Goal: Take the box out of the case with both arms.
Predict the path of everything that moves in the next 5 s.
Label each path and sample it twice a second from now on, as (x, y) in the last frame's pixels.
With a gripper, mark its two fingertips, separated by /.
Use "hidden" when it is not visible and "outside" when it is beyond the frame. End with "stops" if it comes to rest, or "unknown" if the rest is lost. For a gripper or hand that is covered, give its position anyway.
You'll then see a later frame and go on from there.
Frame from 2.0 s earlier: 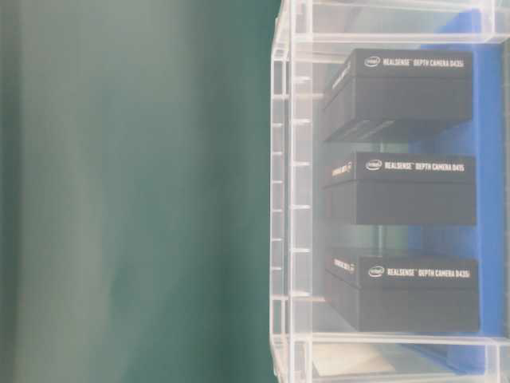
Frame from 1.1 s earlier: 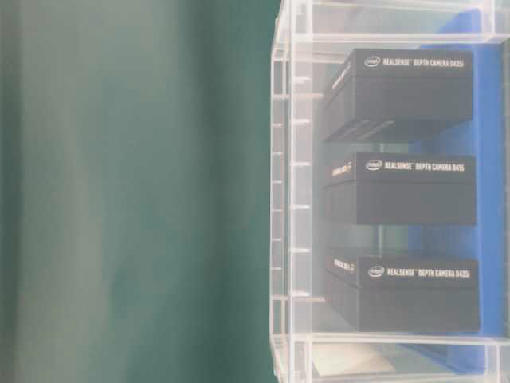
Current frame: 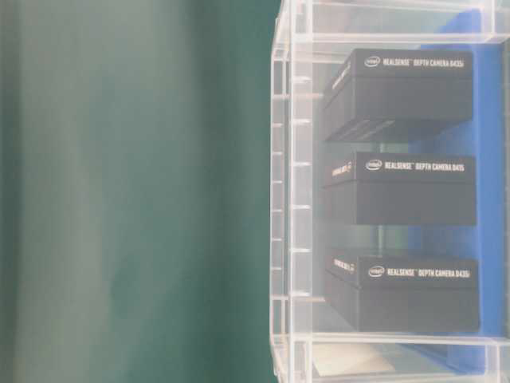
left gripper: outside outside outside outside outside outside outside outside (183, 378)/(188, 381) (196, 321)/(202, 381) (205, 260)/(210, 330)
right gripper: outside outside outside outside outside outside outside outside (222, 6)/(232, 0) (219, 96)/(229, 31) (226, 133)/(236, 67)

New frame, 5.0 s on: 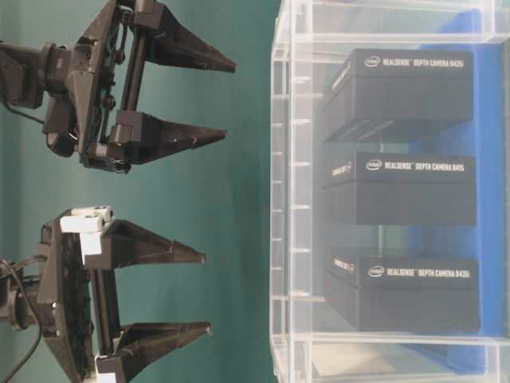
left gripper: (205, 258)/(210, 328) (215, 242)/(222, 310) (221, 243)/(226, 313) (226, 245)/(230, 315) (228, 246)/(232, 317) (236, 247)/(239, 317) (251, 246)/(254, 316) (303, 249)/(305, 318) (340, 248)/(343, 317) (349, 241)/(354, 310) (350, 247)/(354, 309)
right gripper: (226, 134)/(236, 68) (233, 139)/(243, 73) (236, 139)/(245, 73) (237, 140)/(245, 73) (237, 140)/(245, 73) (242, 138)/(249, 72) (253, 134)/(259, 67) (306, 136)/(310, 69) (338, 140)/(343, 75) (346, 147)/(351, 83) (345, 145)/(351, 82)

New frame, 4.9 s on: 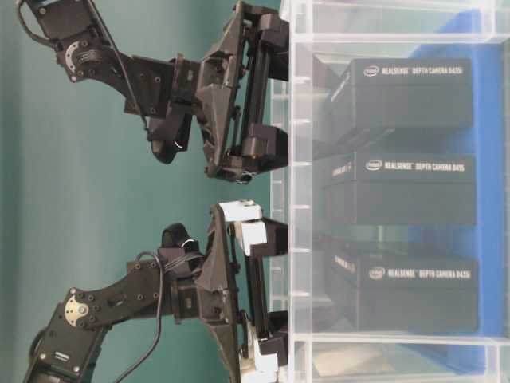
black RealSense D435i box: (400, 103) (400, 97) (375, 98) (346, 100) (270, 100) (185, 98) (131, 95) stops
black RealSense D435i box: (402, 287) (402, 287) (377, 291) (350, 294) (286, 294) (180, 292) (108, 287) (108, 287) (108, 287) (110, 288) (113, 288)
left gripper: (350, 247)/(354, 310) (349, 249)/(354, 309) (331, 252)/(333, 313) (310, 255)/(309, 318) (244, 252)/(245, 318) (141, 252)/(142, 321) (74, 249)/(74, 321) (74, 249)/(74, 321) (74, 249)/(74, 321) (76, 249)/(76, 322) (78, 250)/(79, 322)
right gripper: (346, 147)/(351, 83) (342, 137)/(350, 76) (321, 138)/(329, 77) (299, 140)/(306, 78) (232, 140)/(238, 78) (144, 135)/(152, 73) (95, 132)/(101, 67) stops

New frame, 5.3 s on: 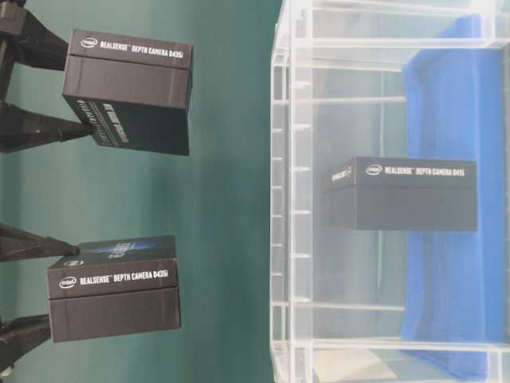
black RealSense D435i box: (131, 92) (130, 92) (115, 81) (90, 58) (80, 48) (76, 44) (76, 43) (76, 42) (100, 42) (248, 40) (396, 38)
black RealSense D435i box: (115, 288) (117, 289) (112, 300) (96, 317) (96, 329) (95, 336) (94, 338) (94, 338) (117, 339) (258, 344) (400, 349)
left gripper: (80, 250)/(80, 322) (81, 250)/(82, 322) (73, 249)/(74, 334) (50, 257)/(50, 358) (32, 277)/(32, 375) (22, 290)/(22, 381) (21, 294)/(21, 381) (21, 294)/(21, 381) (45, 296)/(45, 381) (193, 313)/(193, 381) (342, 331)/(342, 381)
right gripper: (96, 129)/(101, 65) (94, 130)/(99, 64) (74, 121)/(81, 42) (49, 105)/(56, 10) outside outside outside outside outside outside (338, 37)/(344, 0)

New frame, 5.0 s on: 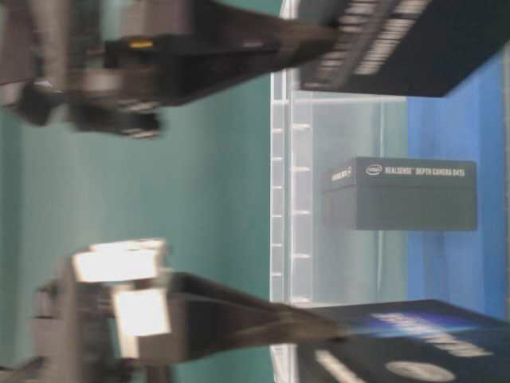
black RealSense D435i box: (402, 38) (454, 44) (465, 54) (476, 61) stops
black RealSense D435i box: (405, 349) (455, 343) (468, 334) (480, 325) stops
left gripper: (347, 331)/(347, 381) (470, 319)/(473, 381) (490, 300)/(497, 381) (496, 293)/(505, 381) (431, 303)/(438, 381) (252, 297)/(257, 381) (145, 302)/(149, 381) (131, 320)/(134, 381) (116, 337)/(118, 381) outside outside
right gripper: (338, 37)/(344, 0) (449, 40)/(456, 0) (457, 53)/(468, 0) (451, 59)/(466, 0) (400, 69)/(416, 0) (242, 75)/(260, 0) (142, 65)/(160, 0) (129, 46)/(146, 0) (116, 26)/(133, 0) outside outside

